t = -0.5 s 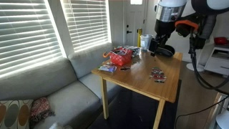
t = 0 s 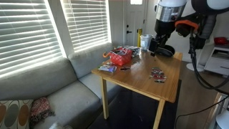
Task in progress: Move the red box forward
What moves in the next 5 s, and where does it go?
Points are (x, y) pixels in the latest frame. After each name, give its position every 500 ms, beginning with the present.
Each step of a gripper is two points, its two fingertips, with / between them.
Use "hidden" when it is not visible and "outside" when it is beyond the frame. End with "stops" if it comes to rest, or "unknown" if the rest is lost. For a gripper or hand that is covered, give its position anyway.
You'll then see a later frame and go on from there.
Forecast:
gripper: (162, 47)/(153, 55) (148, 45)/(139, 52) (136, 47)/(128, 53) (134, 48)/(126, 55) (134, 48)/(126, 55) (132, 50)/(123, 56) (126, 48)/(116, 54) (120, 52)/(111, 57) (117, 54)/(113, 57) (118, 56)/(115, 58) (117, 58)/(117, 59)

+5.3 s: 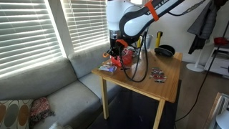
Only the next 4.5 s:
red plastic basket: (121, 58) (119, 59) (120, 58) (130, 54) (139, 52) (147, 55) (153, 55) (157, 55) stops
gripper: (117, 59)/(116, 59) (114, 58)/(114, 59) (115, 56)/(115, 56) (124, 52)/(124, 52) (136, 48)/(135, 48) (143, 52)/(142, 52) (149, 54)/(148, 54) (152, 53)/(152, 54) (153, 50)/(148, 53) (160, 44)/(149, 50)

